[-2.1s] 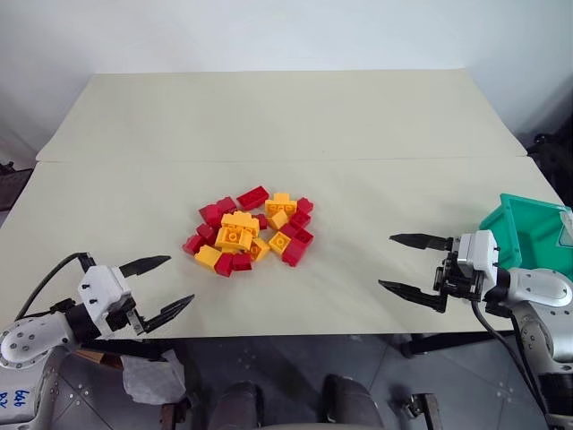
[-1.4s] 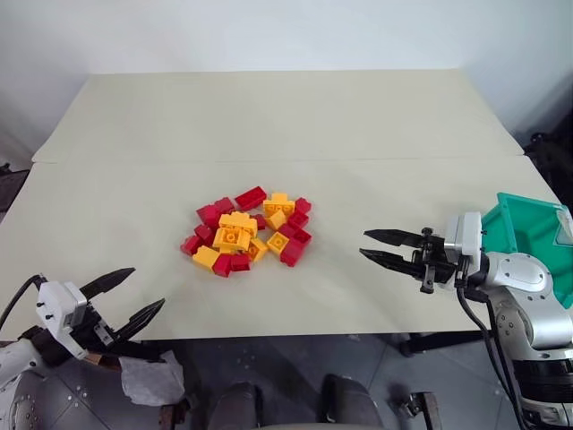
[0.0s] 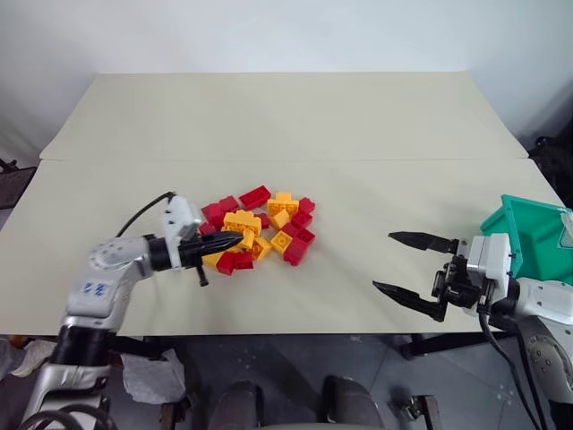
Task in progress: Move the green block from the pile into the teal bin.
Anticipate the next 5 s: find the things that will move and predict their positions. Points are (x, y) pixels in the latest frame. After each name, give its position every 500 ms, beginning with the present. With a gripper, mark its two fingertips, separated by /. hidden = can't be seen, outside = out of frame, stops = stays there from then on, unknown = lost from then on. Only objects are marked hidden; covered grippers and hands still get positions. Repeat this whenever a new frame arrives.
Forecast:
long yellow brick: (243, 222) (256, 206) (263, 201) stops
wide yellow brick: (236, 237) (242, 224) (245, 212) (244, 211) (240, 209) (236, 208) (237, 208) (237, 208) hidden hidden hidden
small yellow block: (260, 248) (260, 246) (261, 247) (261, 247) (259, 248) (257, 248) (259, 248) (258, 248) (257, 249) (262, 250) (269, 257)
left gripper: (242, 235)/(244, 238) (238, 221)/(239, 224) (227, 224)/(228, 227) (248, 228)/(249, 231) (240, 215)/(242, 222) (227, 210)/(235, 230) (237, 212)/(251, 240) (248, 217)/(261, 237) (254, 220)/(264, 237) (259, 215)/(266, 227) (260, 207)/(267, 225)
right gripper: (389, 235)/(372, 282) (389, 233)/(369, 279) (389, 231)/(366, 275) (386, 227)/(363, 271) (385, 225)/(361, 268) (384, 223)/(360, 267) (379, 221)/(357, 267) (375, 222)/(353, 267) (376, 222)/(353, 265) (377, 222)/(353, 263) (389, 225)/(362, 266)

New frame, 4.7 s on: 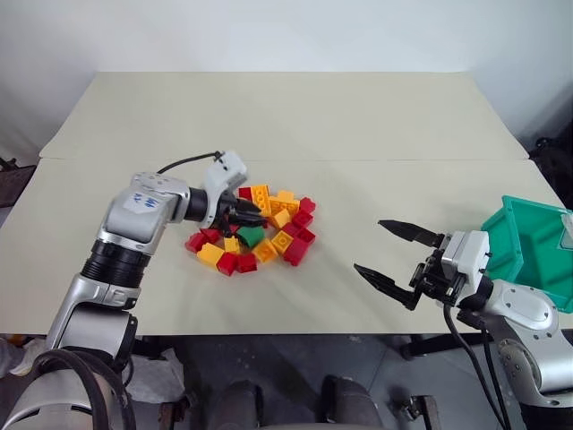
green block: (251, 236) (255, 238) (257, 239) (256, 239) (315, 223) (371, 232) (380, 236) (367, 227) (360, 226) (360, 227) (378, 221)
small yellow block: (265, 251) (272, 261) (275, 265) (275, 265) (279, 265) (281, 265) (282, 265) (275, 265) stops
left gripper: (261, 211)/(268, 221) (259, 205)/(266, 228) (255, 213)/(263, 244) (256, 224)/(263, 251) (316, 211)/(322, 233) (370, 218)/(378, 250) (371, 221)/(375, 260) (307, 199)/(309, 240) (241, 206)/(250, 249) (223, 220)/(236, 264) (246, 219)/(258, 266)
right gripper: (378, 222)/(354, 263) (396, 227)/(368, 268) (395, 226)/(368, 268) (387, 225)/(363, 270) (424, 232)/(392, 272) (450, 242)/(411, 277) (443, 236)/(406, 270) (423, 219)/(395, 256) (392, 209)/(375, 243) (368, 213)/(359, 237) (383, 211)/(376, 229)

